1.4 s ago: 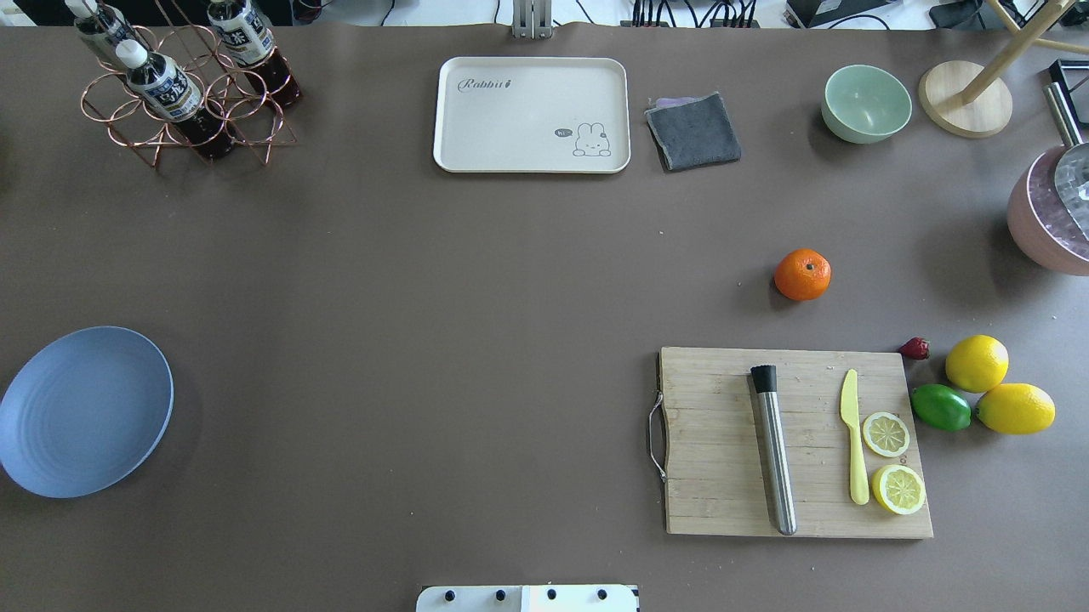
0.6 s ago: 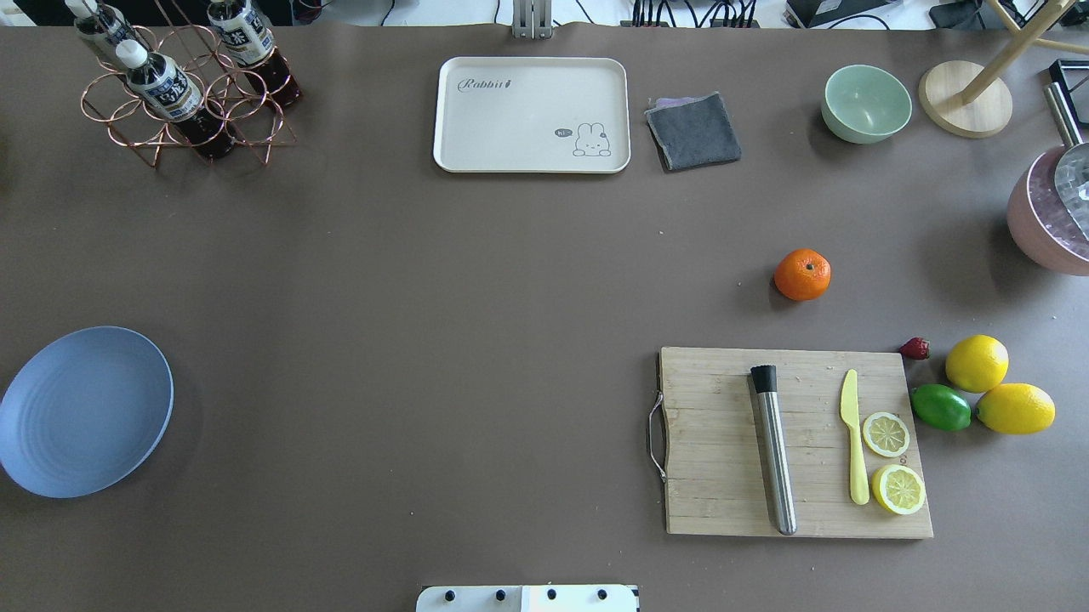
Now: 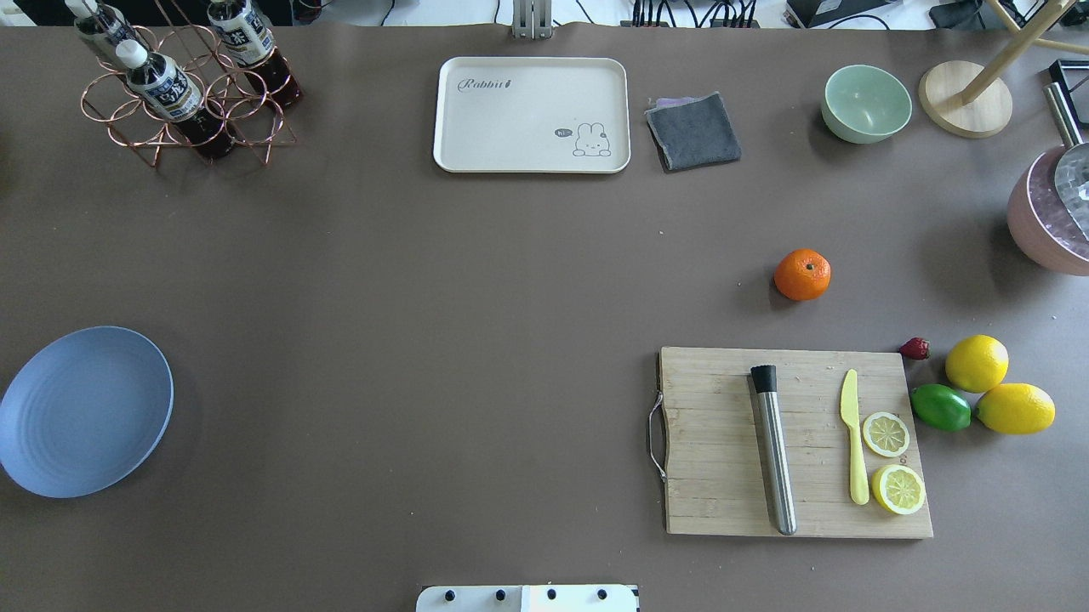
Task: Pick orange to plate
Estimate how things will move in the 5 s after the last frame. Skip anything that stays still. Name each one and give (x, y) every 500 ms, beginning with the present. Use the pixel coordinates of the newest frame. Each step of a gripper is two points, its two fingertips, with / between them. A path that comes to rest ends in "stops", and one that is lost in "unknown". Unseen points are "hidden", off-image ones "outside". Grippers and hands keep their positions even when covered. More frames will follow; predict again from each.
blue plate: (85, 411) (85, 411) (85, 411) (85, 411) (85, 411) (85, 412) (95, 426) (134, 379) (283, 290) (394, 274) (476, 292)
robot's left gripper: outside outside outside outside outside/(37, 389) (22, 387)/(48, 396) (50, 405)/(51, 406) (82, 378)/(84, 378) (221, 293)/(223, 293) (394, 294)/(396, 293) (472, 323)/(475, 322)

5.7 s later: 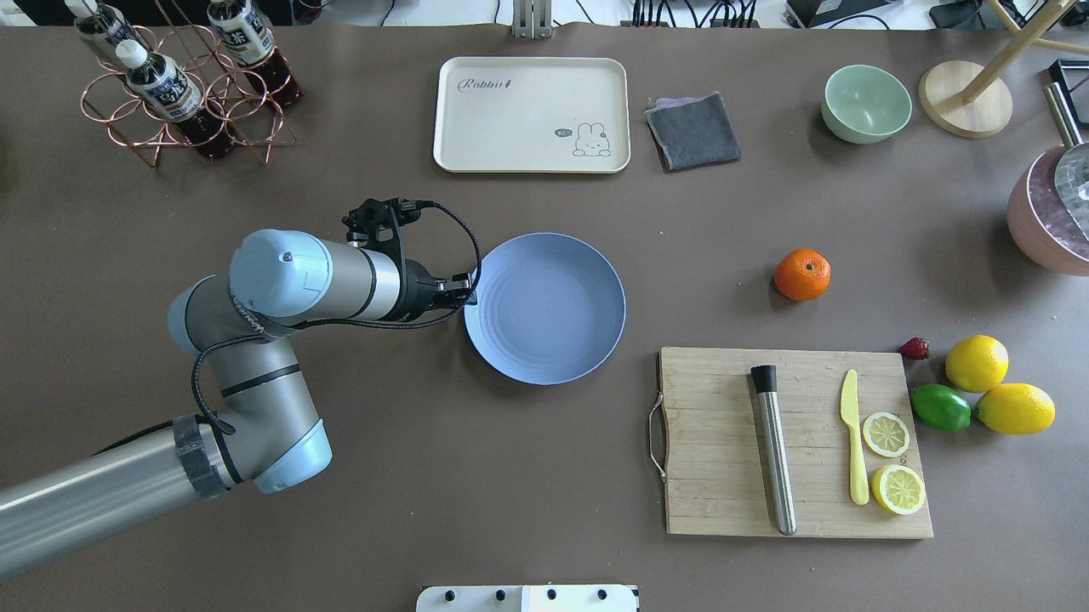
orange: (801, 274) (801, 274) (801, 274) (801, 274) (801, 274) (801, 274) (801, 274) (800, 273) (796, 270) (730, 247) (622, 271)
robot's left gripper: (458, 311)/(472, 308) (327, 235)/(377, 222) (88, 180)/(136, 177) outside outside outside outside outside outside outside outside
robot's right gripper: outside outside (943, 191)/(1011, 192) (868, 202)/(935, 201) (835, 230)/(901, 226) (786, 259)/(849, 256) (773, 269)/(832, 266) (765, 276)/(823, 273) (768, 271)/(814, 269) (708, 240)/(758, 245) (576, 258)/(625, 273)

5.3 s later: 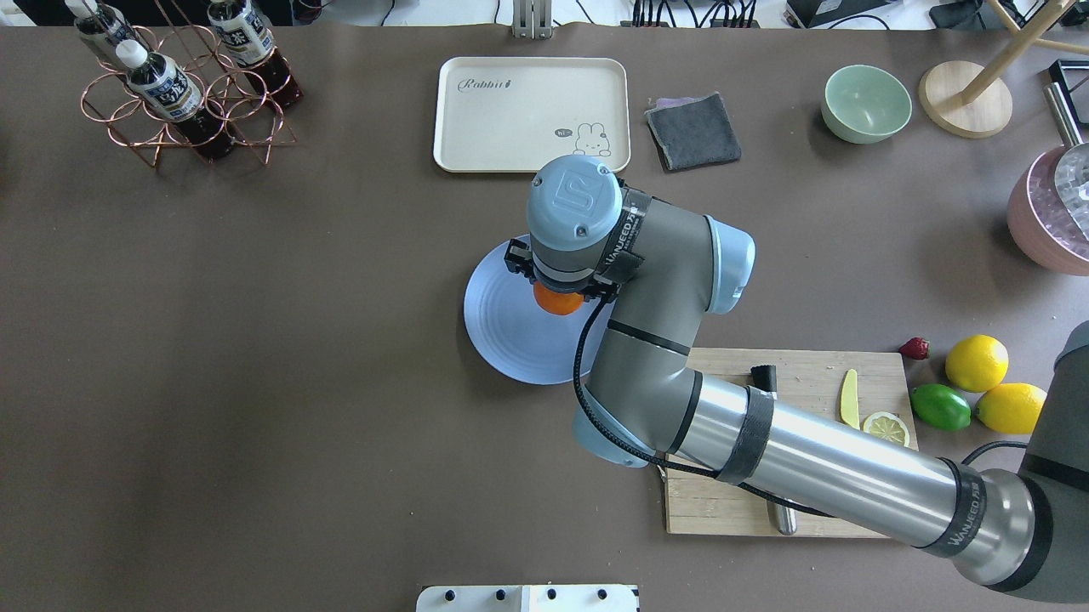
robot's right gripper: (538, 277)/(586, 292) (512, 289)/(558, 304) (515, 288)/(569, 303) (534, 241)/(595, 257) (691, 187)/(758, 194) (915, 192)/(987, 183) outside outside stops

